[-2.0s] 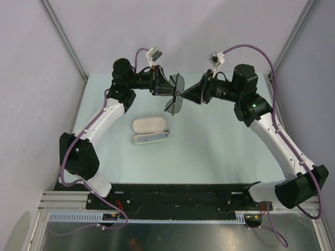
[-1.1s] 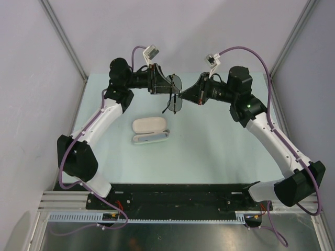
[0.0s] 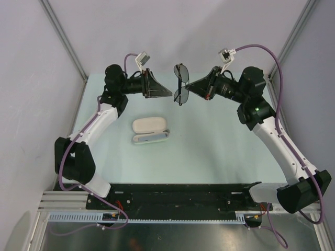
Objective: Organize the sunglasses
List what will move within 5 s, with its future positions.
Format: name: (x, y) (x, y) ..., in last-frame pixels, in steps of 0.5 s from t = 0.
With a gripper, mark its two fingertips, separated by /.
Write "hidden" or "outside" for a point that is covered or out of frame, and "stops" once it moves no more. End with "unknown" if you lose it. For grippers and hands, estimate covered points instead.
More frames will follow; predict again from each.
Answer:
dark wire-frame sunglasses: (181, 85) (181, 86) (180, 89) (180, 91) (180, 92) (180, 95) (182, 102) (185, 112) (184, 127) (187, 136) (188, 139)
pale green glasses case: (151, 131) (151, 131) (151, 131) (151, 131) (153, 133) (157, 136) (166, 141) (172, 144) (173, 144) (175, 145) (179, 145)
robot's left gripper: (172, 93)/(172, 93) (151, 87)/(153, 87) (136, 102)/(146, 101) (132, 116)/(138, 113) (133, 121)/(138, 120) (139, 131)/(143, 130) (149, 139)/(153, 138) (157, 144)/(160, 143) (160, 145)/(163, 144) (162, 148)/(165, 148) (166, 151)/(169, 150)
robot's right gripper: (186, 86)/(186, 86) (185, 86)/(185, 86) (184, 92)/(184, 92) (185, 92)/(185, 92) (184, 93)/(184, 93) (184, 96)/(184, 96) (187, 104)/(187, 104) (189, 112)/(189, 112) (187, 127)/(187, 127) (189, 136)/(189, 136) (191, 138)/(191, 138)

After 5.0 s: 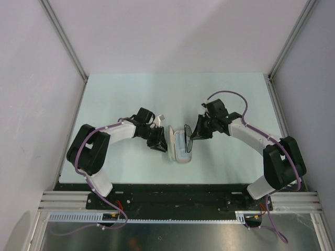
dark wire-frame sunglasses: (188, 139) (188, 142) (187, 142) (187, 142) (186, 143) (185, 144) stops
robot's right gripper: (191, 138)/(191, 138) (192, 142)/(192, 142) (189, 141)/(189, 141) (190, 141)/(190, 141) (189, 142)/(189, 142) (185, 143)/(189, 142) (180, 143)/(186, 142) (177, 142)/(182, 141) (177, 144)/(182, 143) stops

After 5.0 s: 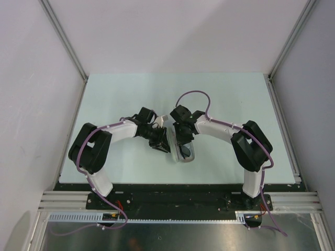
robot's left gripper: (168, 151)/(171, 151) (168, 151)/(171, 151) (168, 152)/(171, 151) (169, 148)/(172, 148) (176, 143)/(179, 143) (181, 142)/(186, 142) (179, 141)/(186, 141) (175, 138)/(186, 139) (172, 139)/(184, 139) (172, 141)/(184, 141) (174, 143)/(186, 142)
robot's right gripper: (179, 144)/(182, 144) (180, 143)/(183, 143) (181, 143)/(187, 143) (184, 132)/(191, 132) (190, 126)/(198, 126) (191, 128)/(200, 127) (191, 142)/(199, 140) (191, 147)/(197, 146) (189, 147)/(197, 146) (186, 149)/(196, 149) (184, 161)/(192, 161)

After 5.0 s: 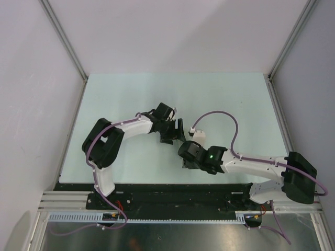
robot's right gripper: (184, 162)/(191, 162) (175, 165)/(182, 166) (180, 161)/(187, 162) (187, 157)/(194, 159) (190, 158)/(195, 159) (189, 159)/(195, 160) (186, 153)/(191, 155) (190, 154)/(191, 154) (190, 156)/(190, 156) (185, 158)/(194, 159) (184, 152)/(190, 154)

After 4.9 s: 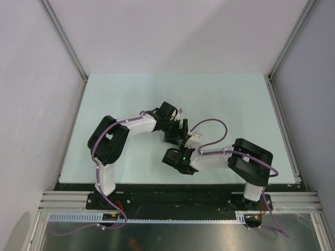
pale green glasses case: (189, 140) (189, 140) (189, 140) (189, 140) (189, 140) (189, 139) (189, 138) (187, 136) (183, 134) stops
robot's right gripper: (184, 152)/(190, 154) (190, 153)/(191, 153) (191, 154)/(191, 154) (192, 156)/(192, 156) (197, 157)/(197, 157) (199, 154)/(199, 154) (201, 150)/(201, 150) (193, 153)/(193, 153) (184, 153)/(184, 153) stops

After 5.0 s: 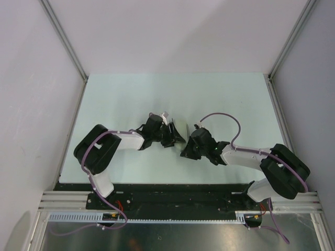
robot's left gripper: (179, 143)/(185, 141) (177, 144)/(182, 141) (176, 144)/(182, 141) (174, 142)/(185, 139) (161, 143)/(175, 142) (162, 129)/(176, 128) (166, 128)/(178, 127) (169, 134)/(181, 135) (169, 138)/(179, 139) stops
robot's right gripper: (181, 155)/(181, 155) (184, 155)/(184, 155) (192, 153)/(192, 153) (186, 155)/(190, 155) (181, 157)/(188, 155) (172, 156)/(180, 155) (176, 156)/(181, 155) (174, 156)/(180, 155) (173, 154)/(178, 154) (177, 152)/(177, 152) (179, 154)/(179, 154)

